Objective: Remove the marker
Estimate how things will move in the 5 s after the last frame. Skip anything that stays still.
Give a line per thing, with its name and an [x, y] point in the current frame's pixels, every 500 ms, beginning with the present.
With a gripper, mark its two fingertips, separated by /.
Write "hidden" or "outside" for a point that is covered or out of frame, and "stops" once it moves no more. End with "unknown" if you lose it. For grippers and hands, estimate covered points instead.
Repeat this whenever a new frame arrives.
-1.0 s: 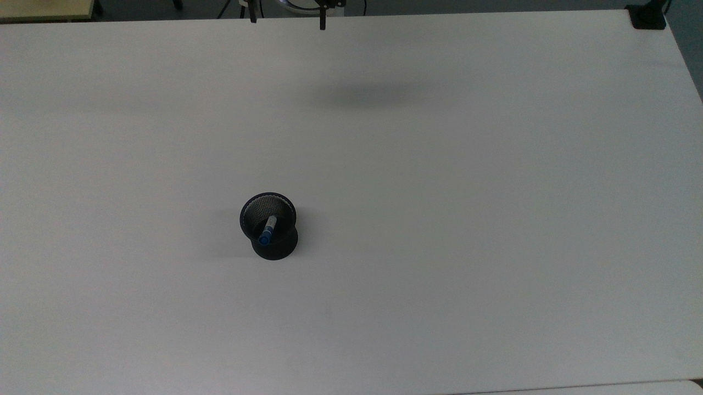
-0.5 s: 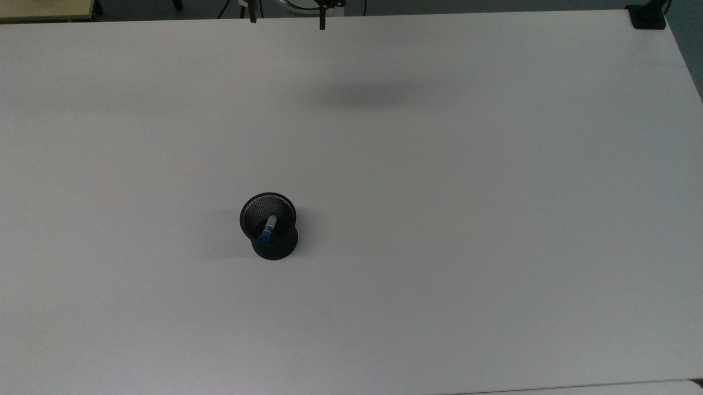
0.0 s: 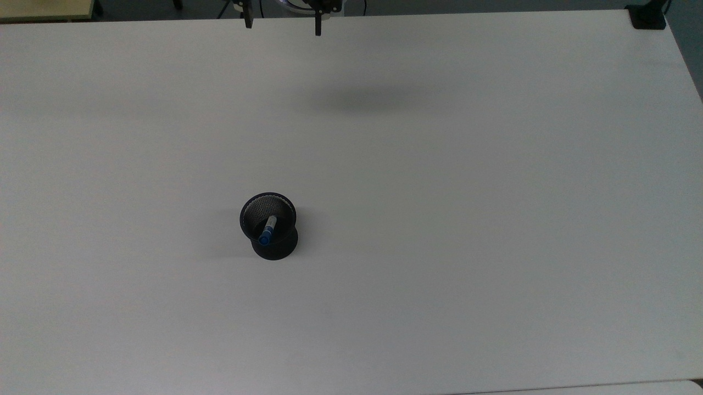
blue and white marker: [268, 229] [268, 229] [268, 229] [268, 229] [268, 229] [264, 229] [260, 229] [255, 226] [256, 192] [330, 169] [392, 180]
gripper: [253, 25]/[316, 31] [258, 93]/[320, 98] [245, 160]/[307, 165] [228, 216]/[283, 224] [236, 235]/[274, 241] [248, 241]/[268, 244] [251, 242]/[264, 244] [246, 242]/[257, 244] [237, 208]/[250, 211] [321, 187]/[333, 189] [389, 199]/[400, 200]

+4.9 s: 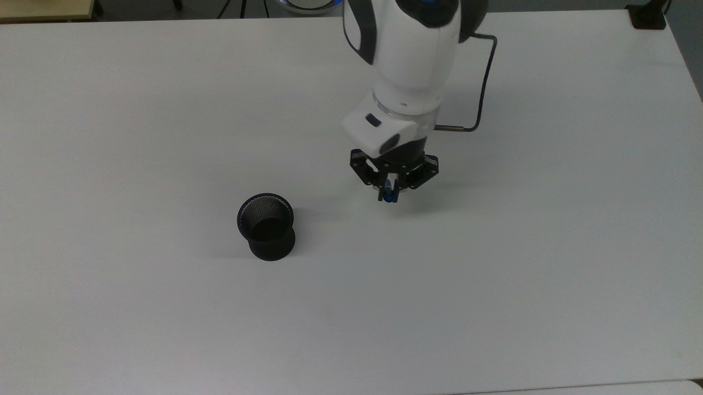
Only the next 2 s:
blue and white marker: [391, 174] [393, 199] stops
gripper: [381, 197]/[392, 198] [397, 203]/[410, 204] [390, 204]/[417, 205] [307, 125]/[362, 133] [251, 38]/[314, 46]

